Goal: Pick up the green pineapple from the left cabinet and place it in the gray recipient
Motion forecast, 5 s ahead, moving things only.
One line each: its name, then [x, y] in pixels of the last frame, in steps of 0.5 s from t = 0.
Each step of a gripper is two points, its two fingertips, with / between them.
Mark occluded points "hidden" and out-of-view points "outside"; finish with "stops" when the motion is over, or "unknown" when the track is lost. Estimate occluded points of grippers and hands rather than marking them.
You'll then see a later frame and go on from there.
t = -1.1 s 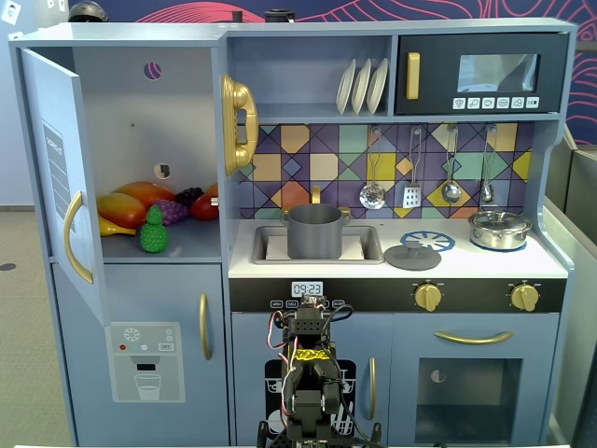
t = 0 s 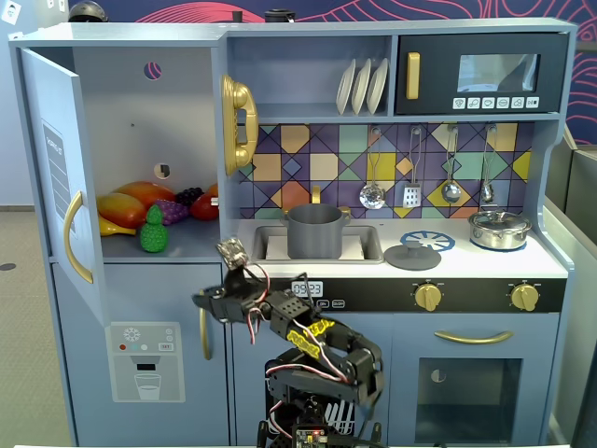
green toy pineapple: [154, 231] [154, 231] [154, 231] [153, 226] [152, 222] [191, 210] [284, 189] hidden hidden hidden hidden
black robot gripper: [192, 298]/[196, 297] [157, 262]/[165, 260] [136, 249]/[175, 233] [136, 239]/[169, 230] [136, 230]/[162, 227] [174, 221]/[203, 212] [273, 203]/[294, 200] [282, 222]/[299, 219] [290, 240]/[304, 239] [298, 259]/[310, 259] [304, 313]/[310, 313]

